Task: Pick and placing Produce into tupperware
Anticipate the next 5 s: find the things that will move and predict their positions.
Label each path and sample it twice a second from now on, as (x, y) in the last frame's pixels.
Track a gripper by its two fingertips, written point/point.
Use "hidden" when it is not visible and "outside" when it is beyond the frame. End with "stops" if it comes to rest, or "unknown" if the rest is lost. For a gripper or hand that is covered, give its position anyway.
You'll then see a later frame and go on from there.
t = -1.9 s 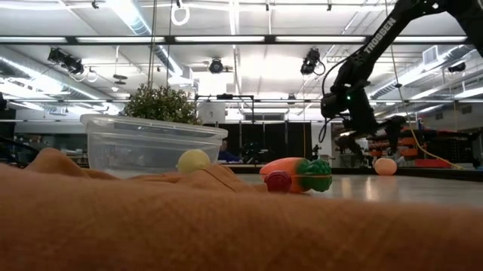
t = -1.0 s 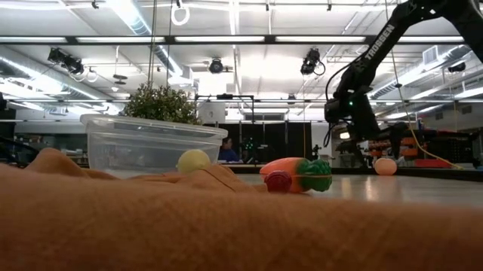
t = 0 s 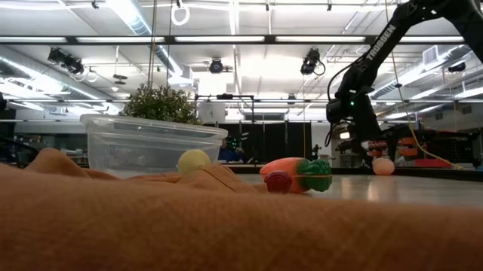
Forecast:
toy peach: (383, 166) (381, 166) (380, 166) (378, 166) (378, 166) (378, 166) (378, 166) (376, 166) (374, 166) (352, 159) (325, 146)
robot's right gripper: (373, 169)/(392, 163) (375, 168)/(390, 164) (370, 162)/(384, 158) (370, 162)/(387, 157) (367, 163)/(392, 156) (369, 171)/(393, 163) (364, 170)/(388, 164) (370, 172)/(388, 167) (369, 171)/(386, 167) (347, 167)/(363, 163) (315, 148)/(330, 146)

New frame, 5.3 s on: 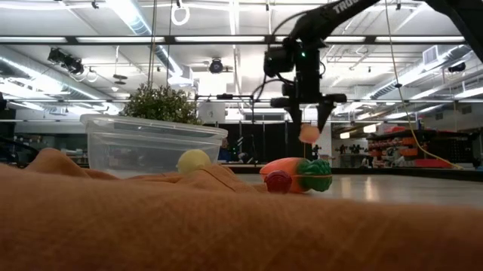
toy peach: (309, 134) (276, 106) (232, 63) (196, 68) (161, 73) (134, 78) (143, 86) (140, 112) (143, 129) (146, 145) (149, 148)
robot's right gripper: (301, 137)/(317, 135) (267, 107)/(284, 109) (221, 60)/(241, 72) (180, 25)/(198, 46) (138, 69)/(160, 92) (124, 63)/(143, 86) (135, 75)/(152, 92) (130, 108)/(148, 121) (135, 141)/(153, 150) (137, 142)/(153, 150) (141, 144)/(157, 152)

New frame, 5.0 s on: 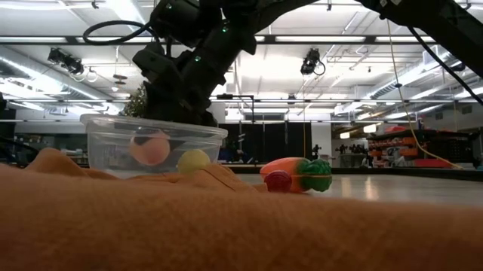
toy peach: (149, 148) (149, 159) (144, 160) (141, 160) stops
robot's left gripper: outside outside outside outside outside outside outside outside outside outside (224, 33)/(223, 26)
robot's right gripper: (141, 144)/(157, 152) (140, 157)/(157, 164) (136, 154)/(158, 164) (149, 107)/(170, 123) (230, 52)/(239, 70) (291, 7)/(293, 27) (339, 11)/(342, 28) (370, 65)/(380, 84) (369, 80)/(381, 104) (364, 77)/(379, 102) (392, 62)/(407, 86)

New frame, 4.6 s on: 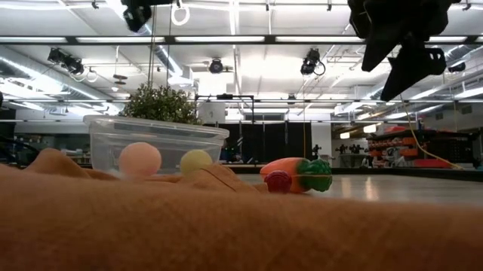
toy carrot: (297, 175) (297, 175) (297, 175) (297, 175) (297, 175) (296, 175) (294, 175) (284, 173) (274, 171) (298, 128) (303, 104)
red toy cherry: (278, 182) (278, 182) (278, 182) (278, 182) (278, 182) (278, 182) (278, 182) (260, 181) (242, 180) stops
robot's left gripper: outside (236, 37)/(236, 31) (267, 40)/(268, 32) (247, 48)/(247, 38) (232, 51)/(232, 41) (218, 33)/(217, 22) (213, 30)/(212, 22) (212, 29)/(211, 21) (212, 29)/(211, 21) (211, 16)/(210, 9) outside
robot's right gripper: (364, 74)/(380, 99) (398, 58)/(410, 82) (417, 61)/(417, 84) (382, 93)/(386, 117) (324, 130)/(332, 149) (308, 150)/(319, 168) (286, 155)/(300, 174) (278, 182)/(291, 191) (285, 186)/(289, 189) (312, 129)/(314, 135) (322, 106)/(323, 112)

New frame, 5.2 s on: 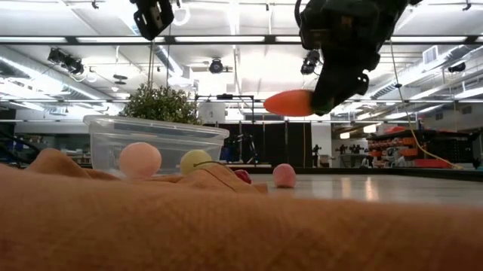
toy carrot: (299, 103) (261, 80) (223, 57) (188, 46) (167, 79) (158, 102) (157, 119) (155, 137) (154, 145) stops
robot's left gripper: outside (168, 21)/(168, 16) outside (96, 9)/(96, 7) (42, 26)/(42, 23) (22, 32)/(21, 28) (23, 34)/(23, 33) (24, 35)/(24, 33) (29, 35)/(28, 32) stops
robot's right gripper: (314, 109)/(317, 114) (291, 104)/(294, 110) (234, 55)/(237, 63) (194, 43)/(197, 51) (169, 73)/(173, 81) (172, 108)/(177, 114) (168, 125)/(172, 129) (167, 150)/(170, 152) (167, 154)/(171, 156) stops

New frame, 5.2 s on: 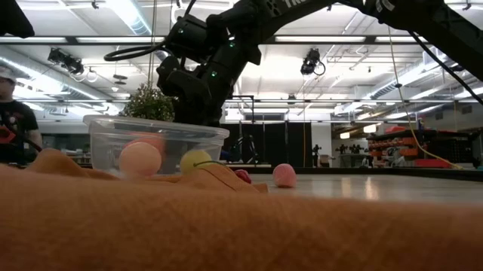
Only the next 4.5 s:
toy peach: (140, 160) (157, 151) (167, 153) (165, 156) (164, 159) stops
toy carrot: (154, 148) (166, 153) (166, 154) (163, 158) (159, 161) (156, 164) stops
clear plastic container: (156, 148) (168, 140) (168, 141) (164, 143) (161, 146) (158, 148) stops
robot's left gripper: (29, 34)/(28, 32) (28, 34)/(28, 32) (29, 35)/(28, 32) (28, 34)/(28, 32) (34, 28)/(34, 23) (92, 16)/(92, 14) (182, 16)/(183, 9) (203, 95)/(205, 89) (201, 132)/(203, 126) (223, 94)/(225, 91)
robot's right gripper: (170, 155)/(173, 157) (179, 169)/(182, 171) (176, 167)/(181, 169) (173, 128)/(179, 134) (236, 53)/(237, 65) (303, 76)/(305, 89) (363, 107)/(363, 120) (358, 86)/(358, 99) stops

